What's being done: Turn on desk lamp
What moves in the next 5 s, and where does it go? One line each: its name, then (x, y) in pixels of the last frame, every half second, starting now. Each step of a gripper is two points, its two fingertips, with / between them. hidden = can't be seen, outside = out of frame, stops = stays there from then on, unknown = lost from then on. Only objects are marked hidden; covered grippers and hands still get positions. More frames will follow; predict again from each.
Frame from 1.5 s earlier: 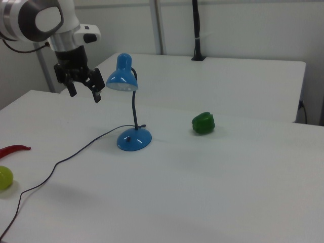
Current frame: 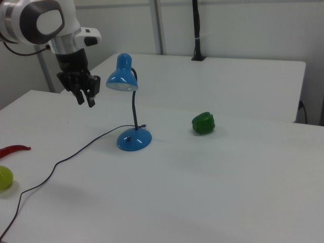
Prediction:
gripper: (93, 105)/(82, 103) (91, 104)/(91, 104) (98, 119)/(98, 119) (109, 128)/(109, 128) (121, 129)/(120, 129) (127, 132)/(127, 132) (128, 134)/(128, 134) stops

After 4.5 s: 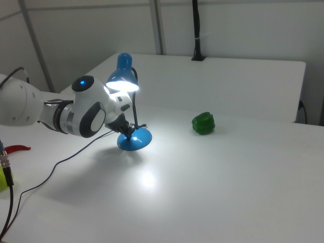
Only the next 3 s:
gripper: (130, 136)/(130, 136) (128, 136)/(128, 136) (117, 139)/(115, 138) (109, 139)/(91, 136) (101, 129)/(81, 122) (107, 123)/(87, 115) (109, 114)/(87, 108)

